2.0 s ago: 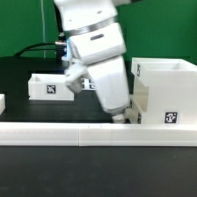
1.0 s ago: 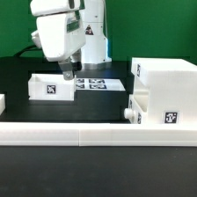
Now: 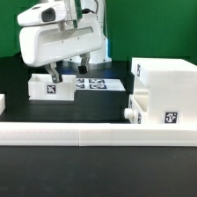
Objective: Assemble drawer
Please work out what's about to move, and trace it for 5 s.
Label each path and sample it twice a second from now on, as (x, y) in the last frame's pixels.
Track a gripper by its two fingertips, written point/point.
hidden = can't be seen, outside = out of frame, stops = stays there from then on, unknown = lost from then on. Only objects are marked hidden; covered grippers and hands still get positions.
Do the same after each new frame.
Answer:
small white drawer with knob: (52, 87) (52, 87) (52, 87) (52, 87) (52, 87) (52, 87) (54, 87) (61, 88) (74, 86) (84, 85) (86, 86)
gripper: (59, 81)/(80, 74) (55, 81)/(82, 76) (57, 78)/(84, 74) (57, 78)/(84, 75) (62, 83)/(89, 80) (63, 91)/(89, 88) (70, 91)/(82, 90) (76, 90)/(78, 90) (89, 86)/(91, 86) (98, 83)/(99, 83) (94, 82)/(96, 82)

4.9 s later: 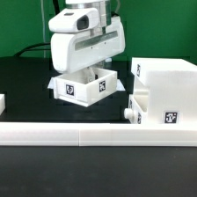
small white drawer with knob: (85, 86) (89, 85) (94, 84) (99, 85) (103, 86) (104, 87) (106, 88) (108, 90) (113, 91) (115, 91) (115, 92)
gripper: (95, 83)/(97, 82) (89, 81)/(89, 81) (86, 82)/(86, 81) (88, 82)/(88, 81) (89, 84)/(89, 84) (90, 85)/(89, 84) (92, 86)/(92, 86) (93, 88)/(93, 87) (100, 88)/(99, 88) (102, 88)/(102, 88) (102, 90)/(102, 89)

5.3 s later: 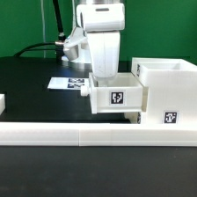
small white drawer with knob: (115, 93) (118, 93) (119, 93) (120, 93) (122, 93) (127, 93) (131, 93) stops
gripper: (102, 90)/(102, 89) (102, 90)/(102, 89) (105, 90)/(105, 89) (105, 90)/(105, 89) (108, 90)/(108, 89) (115, 90)/(114, 90) (115, 91)/(114, 90) (118, 92)/(113, 83) (115, 69)/(109, 61) (101, 66)/(97, 58) (81, 86)/(77, 75)

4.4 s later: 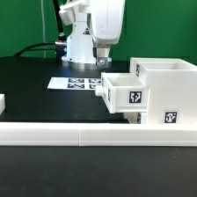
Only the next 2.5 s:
small white drawer with knob: (131, 93) (131, 93) (131, 93) (136, 93) (149, 93) (159, 93)
gripper: (101, 65)/(97, 57) (83, 82)/(79, 72) (91, 97)/(87, 85) (95, 100)/(90, 87) (111, 99)/(104, 86) (132, 101)/(124, 86)

